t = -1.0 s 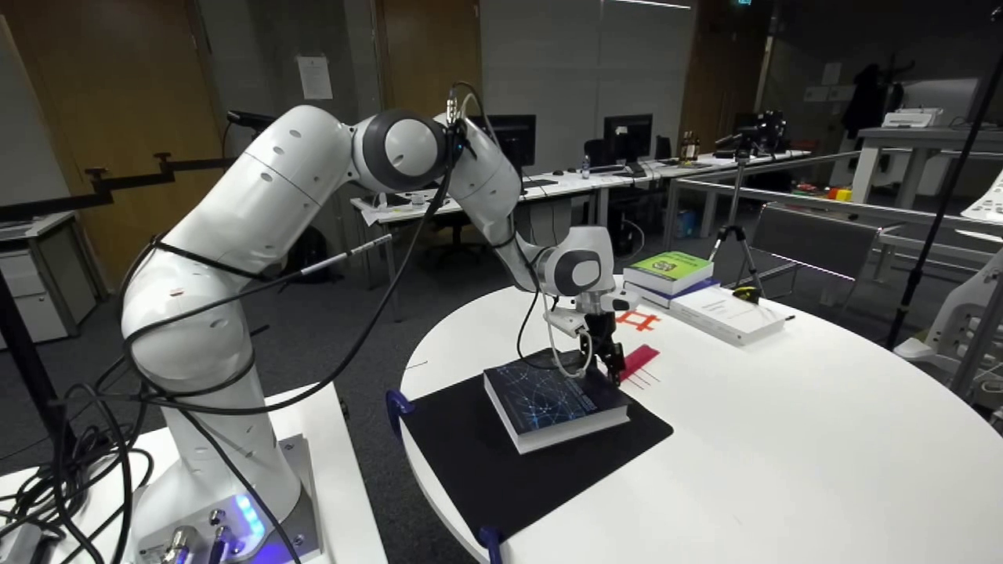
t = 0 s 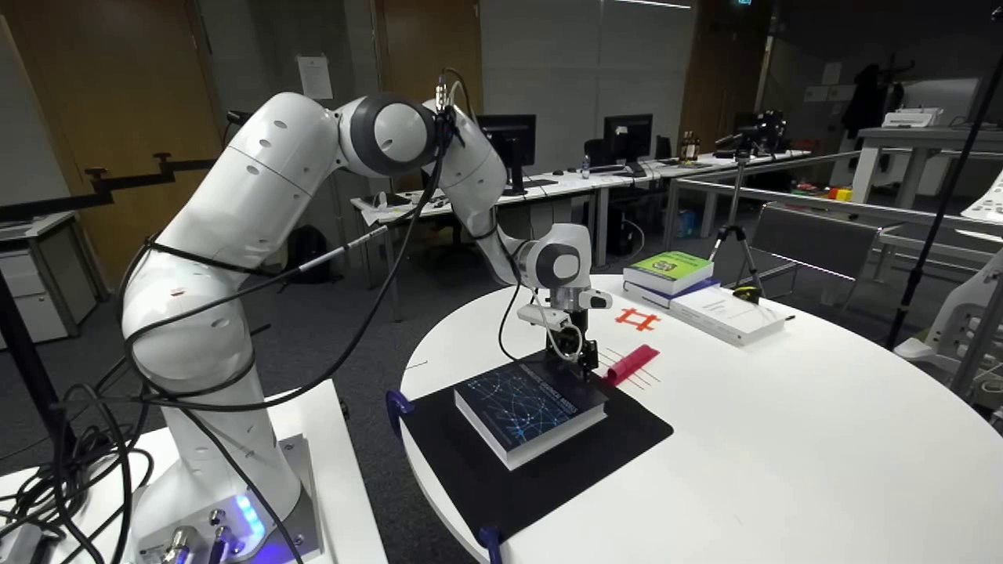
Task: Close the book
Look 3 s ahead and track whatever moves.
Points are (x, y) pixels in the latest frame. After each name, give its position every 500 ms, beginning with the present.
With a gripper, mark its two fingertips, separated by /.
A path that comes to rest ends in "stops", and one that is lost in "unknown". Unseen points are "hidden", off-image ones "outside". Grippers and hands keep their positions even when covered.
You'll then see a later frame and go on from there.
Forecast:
gripper: (585, 386)/(559, 374) (581, 386)/(553, 375) (583, 353)/(556, 344) (572, 323)/(546, 312) (556, 305)/(533, 295) (537, 294)/(517, 288) (526, 290)/(507, 284)

